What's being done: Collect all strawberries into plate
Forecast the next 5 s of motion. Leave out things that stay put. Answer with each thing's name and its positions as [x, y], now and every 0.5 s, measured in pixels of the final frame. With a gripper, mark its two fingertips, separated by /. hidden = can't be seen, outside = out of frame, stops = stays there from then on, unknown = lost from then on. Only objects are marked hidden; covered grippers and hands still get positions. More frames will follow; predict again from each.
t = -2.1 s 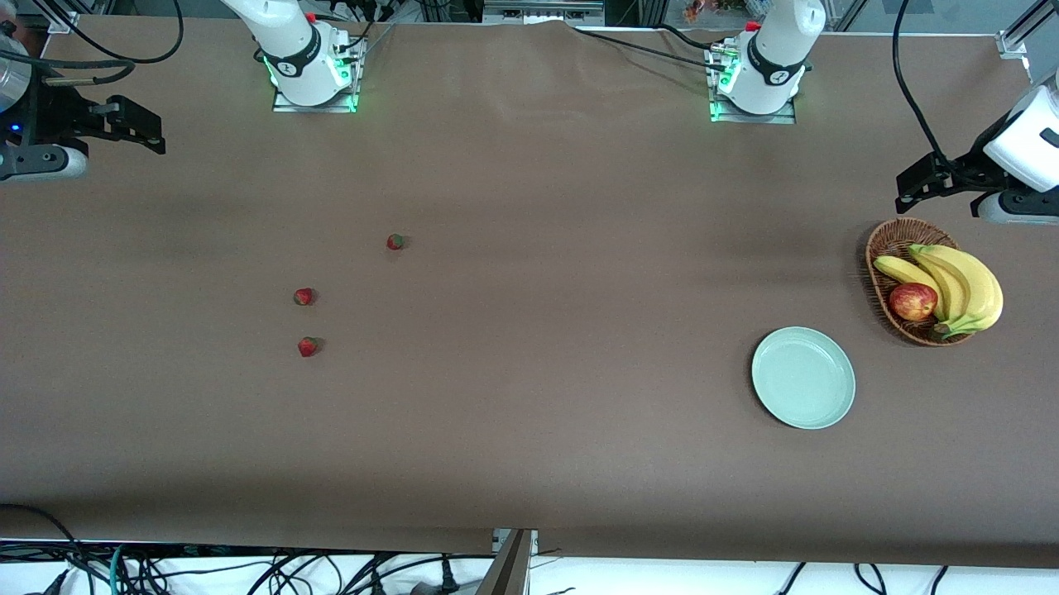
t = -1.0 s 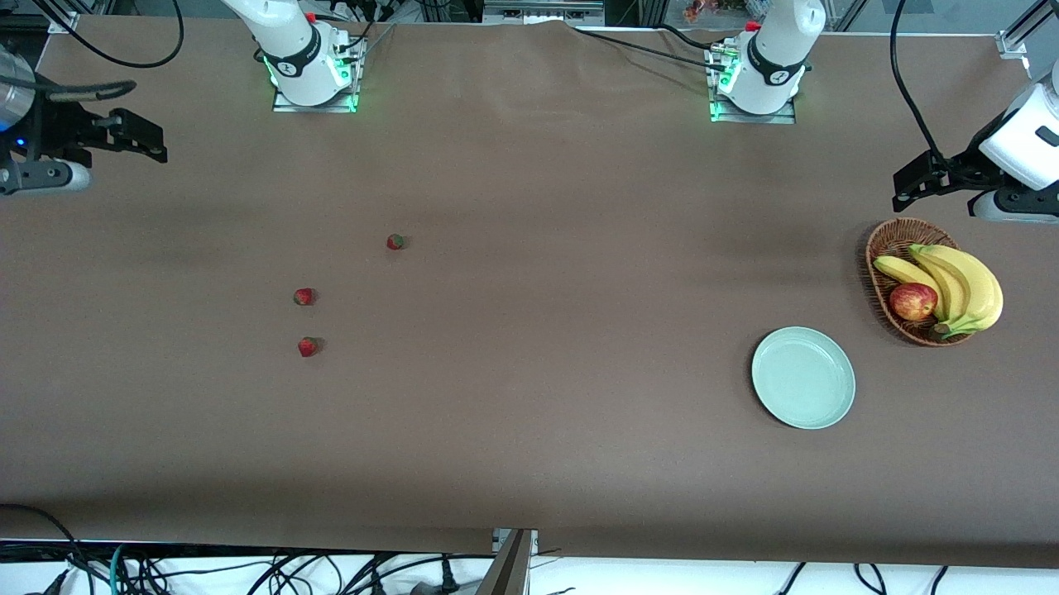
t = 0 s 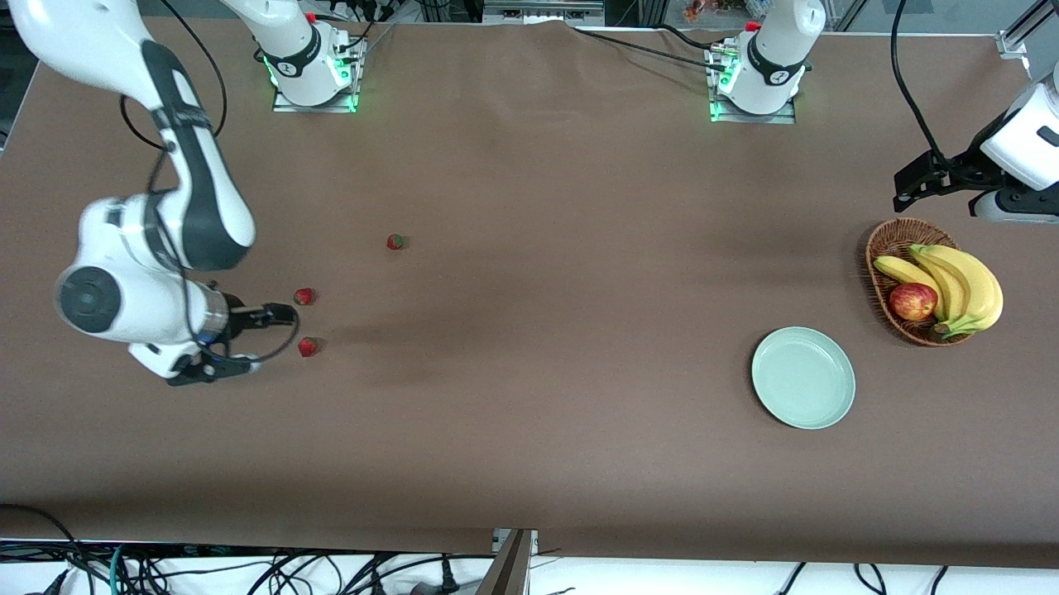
red strawberry: [308, 347] hidden hidden hidden hidden hidden hidden hidden hidden [665, 289] [670, 302]
robot's left gripper: [897, 206]/[966, 209] [897, 206]/[966, 209] [897, 205]/[966, 208] [897, 205]/[966, 208] [897, 205]/[966, 208] [897, 205]/[966, 208] [897, 205]/[966, 208] [897, 205]/[966, 208] [897, 205]/[966, 208] [896, 205]/[965, 208] [803, 223]/[863, 231]
robot's right gripper: [234, 326]/[283, 318] [280, 355]/[324, 346] [282, 361]/[325, 354] [286, 357]/[323, 351] [295, 354]/[308, 351] [403, 344]/[417, 342] [555, 293]/[568, 295] [617, 259]/[629, 262] [572, 292]/[612, 301] [443, 333]/[491, 334] [357, 336]/[406, 330]

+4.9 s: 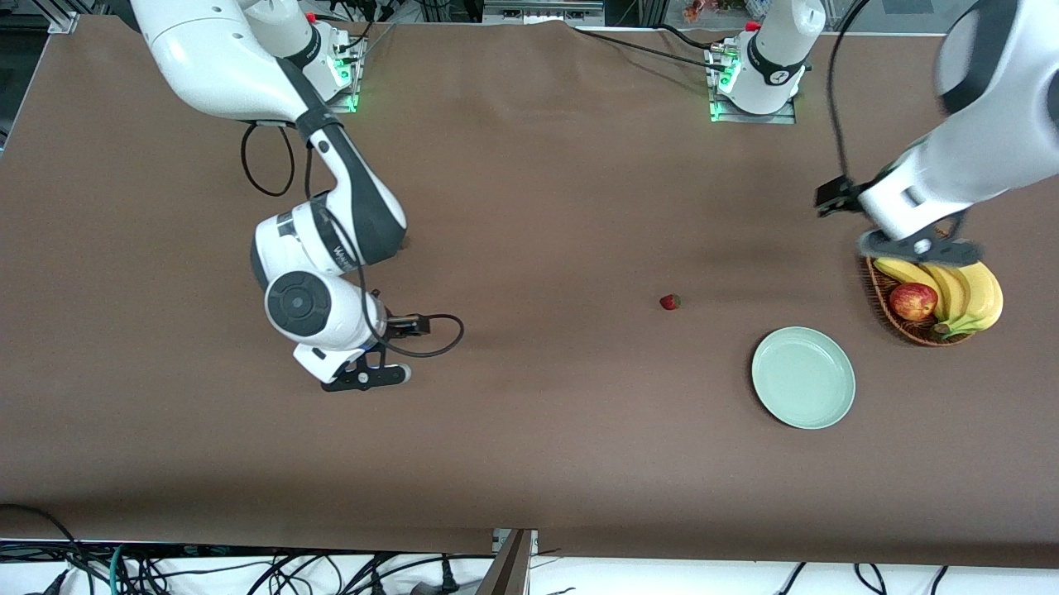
red strawberry: [670, 302] [670, 302] [670, 302] hidden hidden hidden hidden hidden hidden [812, 367] hidden
robot's left gripper: [824, 211]/[886, 219] [715, 289]/[765, 295] [649, 287]/[692, 290] [650, 297]/[691, 302] [665, 303]/[682, 305] [756, 309]/[776, 314] [811, 334]/[829, 343] [793, 342]/[815, 354] [807, 339]/[850, 361] [833, 336]/[881, 358] [829, 335]/[877, 358]
robot's right gripper: [366, 337]/[415, 332] [341, 327]/[387, 322] [293, 335]/[337, 325] [279, 321]/[322, 314] [277, 311]/[311, 306] [278, 302]/[311, 297] [289, 299]/[304, 297] [332, 320]/[347, 317] [484, 313]/[500, 315] [614, 280]/[628, 284] [634, 286]/[649, 289]

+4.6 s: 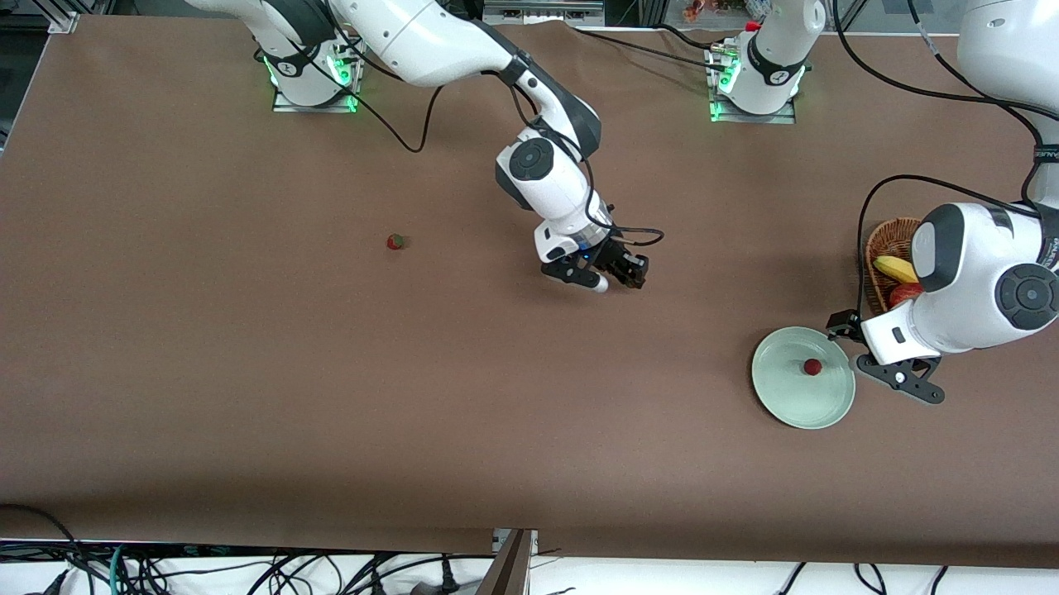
robot's left gripper: [833, 336]/[881, 358] [827, 335]/[874, 358] [803, 333]/[851, 354] [714, 324]/[762, 329] [666, 317]/[712, 309] [625, 309]/[666, 294] [619, 305]/[657, 289] [610, 309]/[648, 293] [625, 299]/[665, 282] [636, 301]/[675, 287] [650, 297]/[665, 292]
robot's right gripper: [625, 281]/[638, 285] [632, 286]/[654, 290] [562, 306]/[606, 316] [439, 317]/[488, 320] [355, 316]/[404, 317] [323, 294]/[367, 300] [362, 252]/[403, 258] [366, 237]/[405, 244] [373, 235]/[409, 241] [386, 237]/[400, 239] [392, 260]/[406, 262]

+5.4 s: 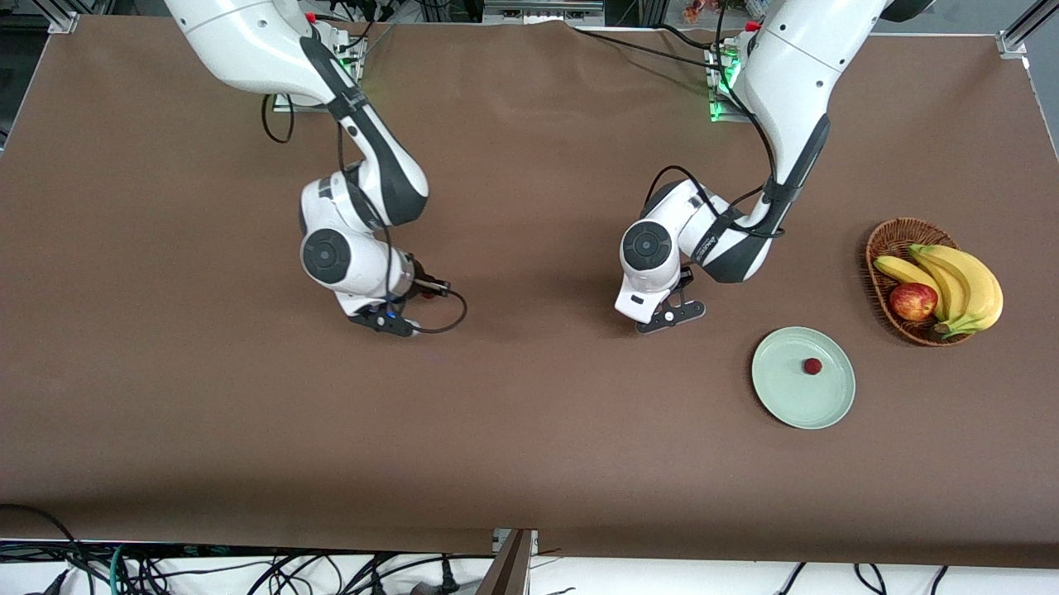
red strawberry with green top: hidden hidden [577, 316] [619, 317] [614, 330] [607, 329] [607, 329] [607, 329] hidden hidden hidden
robot's left gripper: [652, 296]/[666, 291] [706, 315]/[721, 311] [743, 332]/[760, 331] [775, 343]/[791, 347] [787, 355]/[802, 362] [774, 354]/[813, 373] [711, 344]/[756, 352] [612, 319]/[656, 319] [599, 324]/[636, 326] [601, 333]/[623, 334] [601, 333]/[623, 334]
robot's right gripper: [428, 288]/[442, 291] [504, 313]/[518, 318] [591, 314]/[603, 319] [623, 309]/[635, 314] [604, 310]/[640, 323] [510, 326]/[556, 337] [291, 296]/[344, 293] [135, 235]/[201, 230] [104, 182]/[174, 178] [86, 166]/[159, 163] [88, 169]/[161, 165]

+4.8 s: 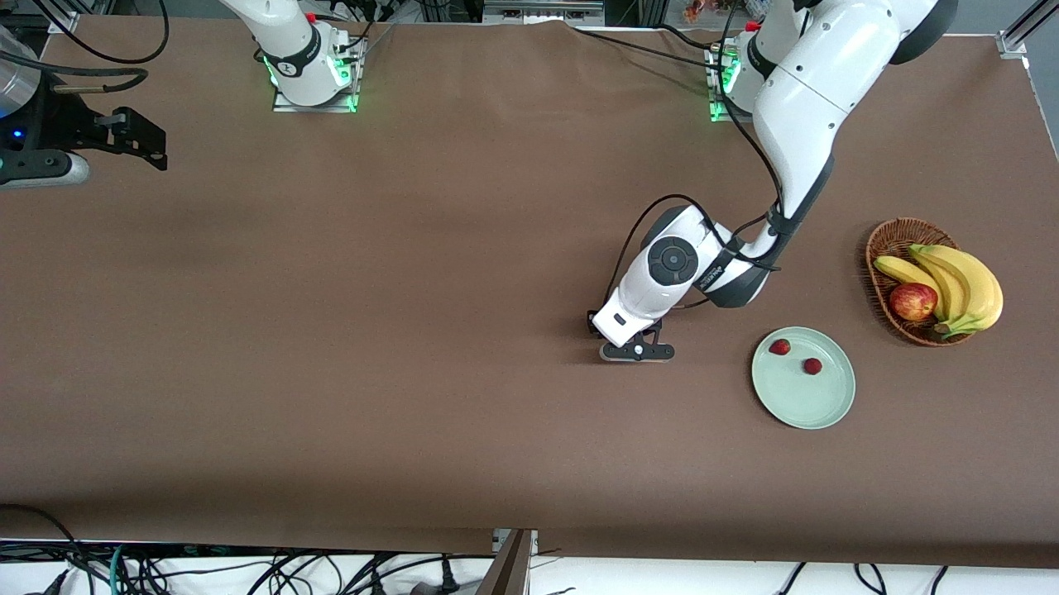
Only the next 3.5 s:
robot's left gripper: [600, 333]/[624, 334] [615, 339]/[628, 339] [690, 367]/[705, 368] [743, 374]/[758, 380] [774, 372]/[794, 386] [775, 358]/[819, 384] [838, 308]/[900, 326] [894, 239]/[966, 241]

